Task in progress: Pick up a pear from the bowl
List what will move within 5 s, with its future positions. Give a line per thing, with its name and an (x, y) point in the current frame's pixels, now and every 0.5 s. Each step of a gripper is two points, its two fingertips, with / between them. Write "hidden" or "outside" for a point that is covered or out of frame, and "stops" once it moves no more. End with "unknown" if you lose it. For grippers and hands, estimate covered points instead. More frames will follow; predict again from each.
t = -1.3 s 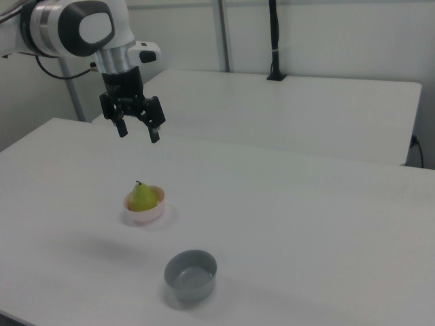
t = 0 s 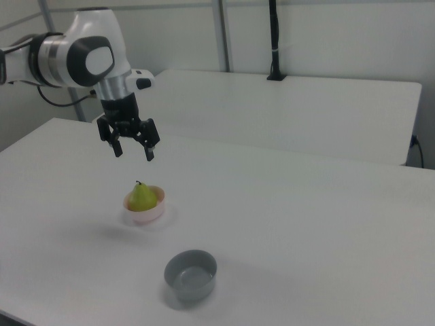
green pear: (143, 199) (143, 199) (143, 199) (143, 199) (140, 191) (136, 181) (133, 172) (161, 173) (191, 175) (212, 185) (219, 202)
gripper: (150, 160)/(122, 156) (155, 178)/(127, 175) (155, 192)/(128, 189) (153, 199)/(130, 197) (152, 199)/(131, 197) (149, 195)/(128, 193) (143, 175)/(121, 174) (147, 151)/(125, 150) (200, 163)/(177, 161) (225, 191)/(203, 189) (229, 202)/(207, 200)

